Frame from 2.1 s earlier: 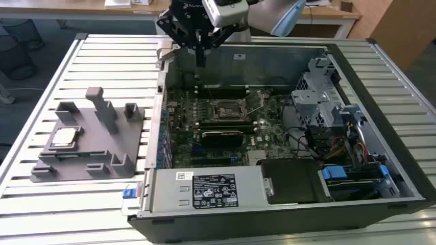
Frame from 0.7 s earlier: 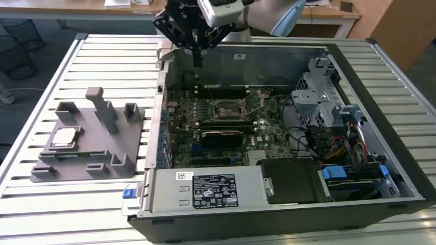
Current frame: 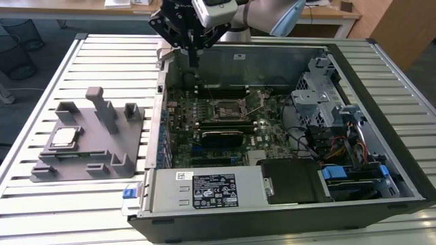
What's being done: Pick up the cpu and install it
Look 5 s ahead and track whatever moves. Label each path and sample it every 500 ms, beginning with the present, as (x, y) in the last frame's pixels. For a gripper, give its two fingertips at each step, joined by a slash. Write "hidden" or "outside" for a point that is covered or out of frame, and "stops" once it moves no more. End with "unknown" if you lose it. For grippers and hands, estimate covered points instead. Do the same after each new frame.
gripper: (195, 71)/(195, 71) (193, 72)/(193, 72) (192, 72)/(191, 72) (190, 72)/(190, 72) (189, 72)/(188, 72) (187, 72)/(187, 72) (186, 72)/(185, 72) (184, 72)/(184, 72) (183, 72)/(182, 72) stops

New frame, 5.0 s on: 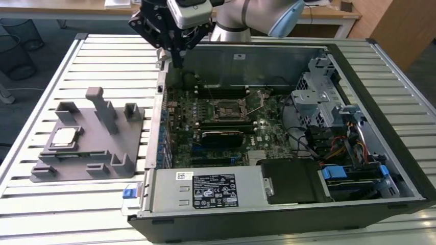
gripper: (180, 73)/(179, 73) (178, 73)/(178, 73) (176, 73)/(176, 73) (175, 73)/(175, 73) (173, 73)/(173, 73) (172, 73)/(172, 73) (170, 73)/(170, 73) (167, 74)/(167, 74) (162, 74)/(162, 74) (154, 74)/(154, 74) (142, 74)/(142, 74)

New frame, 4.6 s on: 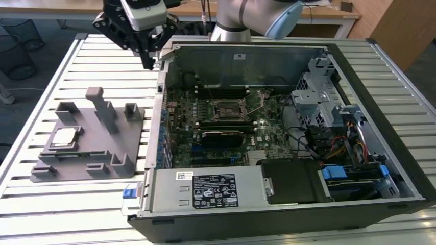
gripper: (152, 74)/(151, 74) (141, 74)/(140, 74) (134, 75)/(134, 75) (129, 75)/(128, 75) (123, 75)/(123, 75) (117, 76)/(117, 76) (110, 77)/(109, 77) (103, 78)/(102, 78) (100, 80)/(99, 80) (97, 82)/(97, 82) (95, 84)/(95, 84)

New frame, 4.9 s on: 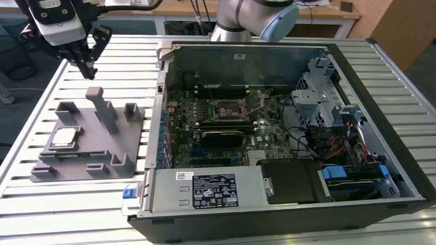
gripper: (96, 84)/(96, 84) (88, 85)/(88, 85) (76, 86)/(76, 86) (65, 87)/(65, 87) (57, 89)/(56, 89) (50, 89)/(49, 89) (45, 90)/(44, 90) (39, 90)/(39, 90) (34, 91)/(33, 91) (29, 92)/(29, 92) (29, 94)/(29, 94)

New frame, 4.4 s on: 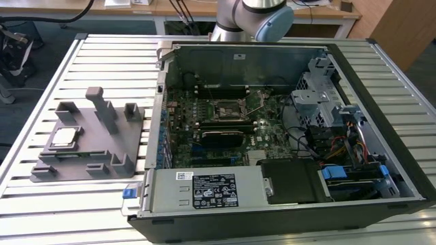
gripper: (30, 92)/(29, 92) (29, 94)/(29, 94) (30, 97)/(30, 97) (32, 101)/(31, 101) (34, 104)/(31, 104) (41, 107)/(27, 107) (48, 109)/(22, 110) (53, 111)/(20, 113) (55, 114)/(23, 116) (57, 117)/(26, 118) (59, 120)/(29, 120)

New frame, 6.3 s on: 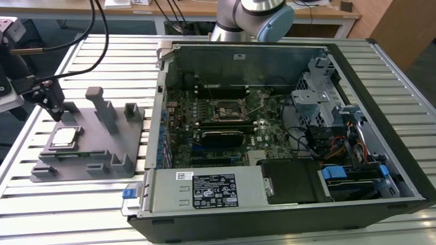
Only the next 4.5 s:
gripper: (63, 124)/(34, 124) (65, 126)/(36, 126) (67, 127)/(38, 128) (68, 129)/(39, 130) (69, 131)/(41, 131) (70, 131)/(42, 131) (71, 131)/(43, 133) (73, 132)/(45, 134) (74, 133)/(47, 135) (76, 135)/(49, 137)

